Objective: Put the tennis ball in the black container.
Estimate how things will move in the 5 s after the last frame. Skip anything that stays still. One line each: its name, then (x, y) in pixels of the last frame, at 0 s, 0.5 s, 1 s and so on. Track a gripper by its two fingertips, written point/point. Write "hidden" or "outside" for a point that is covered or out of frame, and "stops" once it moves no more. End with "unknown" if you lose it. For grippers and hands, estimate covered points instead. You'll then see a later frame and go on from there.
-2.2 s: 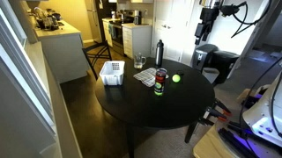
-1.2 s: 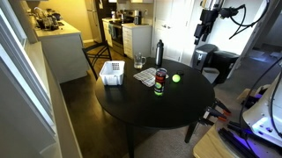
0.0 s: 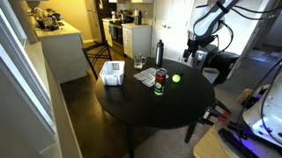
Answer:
gripper: (193, 57)/(186, 62) (189, 61)/(183, 65) (182, 64)/(176, 68) (179, 64)/(174, 69) (180, 65)/(174, 69) (180, 68)/(173, 72) (178, 74)/(172, 77) (176, 76)/(170, 79) (177, 77)/(171, 80) (178, 78)/(172, 80) (177, 78)/(173, 80)

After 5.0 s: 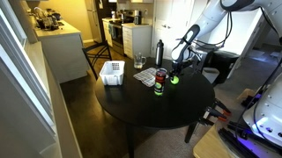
yellow-green tennis ball: (175, 80) (170, 73) (166, 67) (164, 64) (162, 63) (160, 65) (164, 65) (171, 65) (173, 63) (166, 65) (161, 67)
gripper: (177, 78)/(173, 80) (173, 72)/(169, 74) (168, 66)/(165, 67) (166, 62)/(163, 65) (164, 61)/(161, 64) (160, 61)/(159, 65) (164, 64)/(163, 68) (172, 61)/(171, 66) (174, 59)/(173, 64) (167, 61)/(165, 65) (161, 64)/(160, 68)

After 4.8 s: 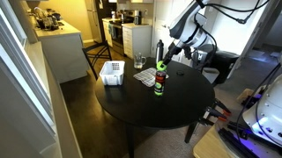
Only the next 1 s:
yellow-green tennis ball: (162, 66) (160, 70) (159, 84)

